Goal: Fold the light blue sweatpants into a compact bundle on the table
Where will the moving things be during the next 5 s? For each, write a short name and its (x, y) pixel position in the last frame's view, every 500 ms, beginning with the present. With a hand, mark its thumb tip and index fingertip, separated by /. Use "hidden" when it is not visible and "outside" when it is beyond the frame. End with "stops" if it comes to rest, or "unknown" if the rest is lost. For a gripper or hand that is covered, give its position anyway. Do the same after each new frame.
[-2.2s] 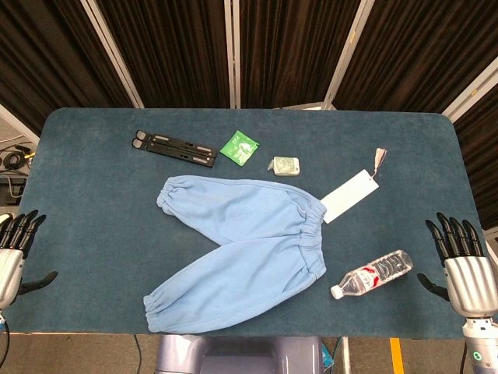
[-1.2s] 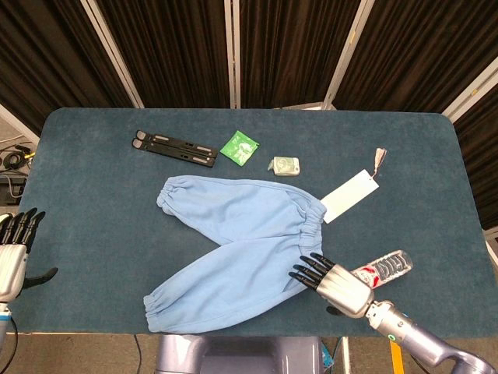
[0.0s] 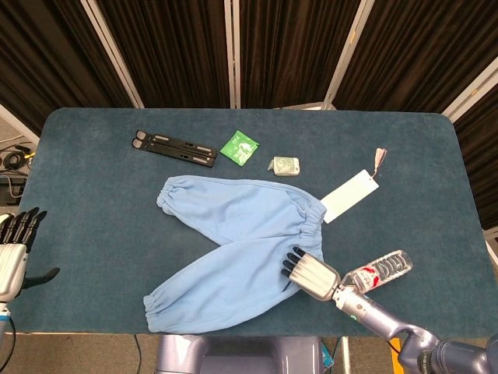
light blue sweatpants: (243, 251) (243, 251) (242, 250) (241, 249) (241, 248) (241, 247) (242, 246) (240, 249) (237, 261) (234, 274) (235, 255)
left robot hand: (59, 270)/(46, 212) (90, 288)/(95, 232) (124, 319)/(145, 293) (147, 327)/(167, 313) (154, 331)/(176, 318) (160, 328)/(179, 314) (160, 316)/(168, 311) (149, 317)/(156, 313) (140, 329)/(147, 325) (132, 343)/(139, 340) (134, 286)/(144, 281)
right robot hand: (296, 286)/(282, 271) (295, 279)/(282, 266) (292, 278)/(282, 266) (291, 275)/(283, 264) (292, 272)/(285, 261) (292, 271)/(286, 260) (293, 271)/(286, 261) (295, 285)/(287, 274) (296, 305)/(285, 294) (296, 326)/(282, 315) (292, 281)/(286, 267)

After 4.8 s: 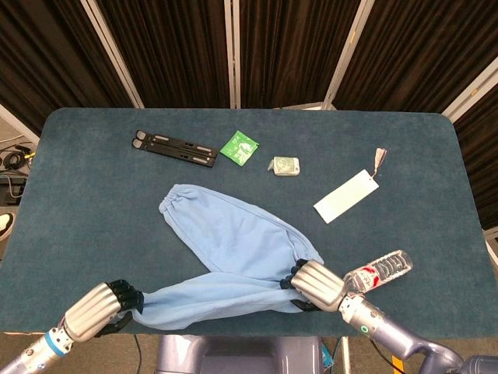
light blue sweatpants: (236, 263) (233, 243) (241, 234) (241, 233) (240, 233) (239, 232) (239, 232) (238, 231) (239, 227) (241, 226) (261, 237)
left robot hand: (131, 314)/(141, 311) (140, 243)/(149, 235) (157, 212)/(166, 205) (164, 203)/(176, 188) (160, 192)/(174, 162) (131, 193)/(139, 159) (88, 216)/(93, 179) (73, 228)/(78, 190) (75, 229)/(80, 192) stops
right robot hand: (292, 301)/(283, 287) (293, 252)/(290, 237) (298, 227)/(297, 213) (299, 228)/(295, 202) (306, 238)/(296, 192) (311, 252)/(294, 213) (298, 267)/(278, 249) (292, 271)/(272, 260) (293, 263)/(280, 252) (294, 261)/(284, 254) (315, 274)/(305, 267)

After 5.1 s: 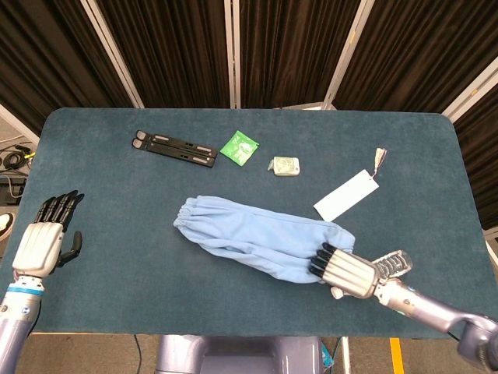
light blue sweatpants: (266, 239) (288, 249) (256, 245) (250, 241) (247, 238) (245, 237) (245, 237) (240, 236) stops
left robot hand: (78, 232)/(83, 195) (79, 235)/(84, 196) (75, 232)/(81, 196) (76, 232)/(82, 195) (77, 232)/(83, 195) (78, 234)/(85, 197) (80, 234)/(86, 198) (80, 235)/(87, 198) (81, 235)/(87, 199) (79, 234)/(86, 197) (79, 242)/(81, 201)
right robot hand: (320, 277)/(310, 270) (338, 284)/(328, 277) (270, 266)/(260, 261) (238, 261)/(228, 257) (217, 248)/(197, 236) (237, 244)/(209, 219) (251, 245)/(224, 219) (237, 247)/(210, 225) (230, 253)/(205, 232) (221, 244)/(198, 218) (310, 238)/(284, 193)

